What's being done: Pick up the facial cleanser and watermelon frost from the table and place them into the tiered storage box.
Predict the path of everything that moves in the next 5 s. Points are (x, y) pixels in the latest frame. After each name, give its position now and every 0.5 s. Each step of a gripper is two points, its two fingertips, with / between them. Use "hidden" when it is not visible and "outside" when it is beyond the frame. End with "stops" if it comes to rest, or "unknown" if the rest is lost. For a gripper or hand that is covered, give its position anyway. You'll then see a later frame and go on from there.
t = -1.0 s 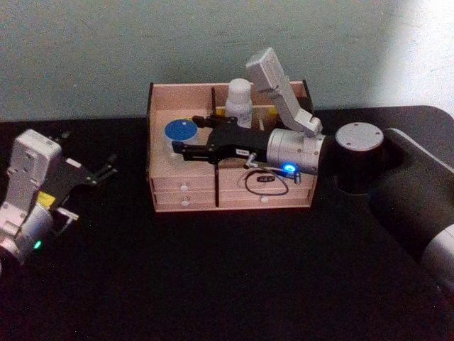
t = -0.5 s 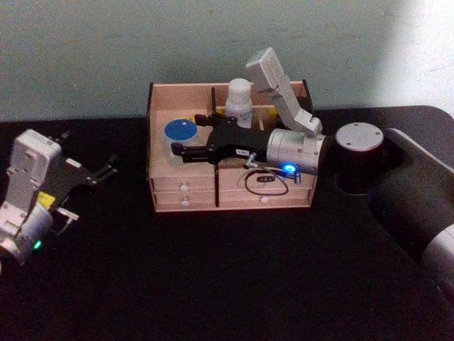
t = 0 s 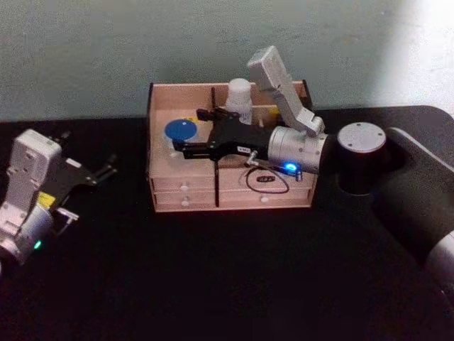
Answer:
robot's right gripper: (175, 141)/(199, 112) (182, 130)/(207, 99) (214, 154)/(241, 122) (276, 148)/(311, 122) (340, 140)/(384, 127) (367, 152)/(416, 146) (364, 162)/(410, 156) stops

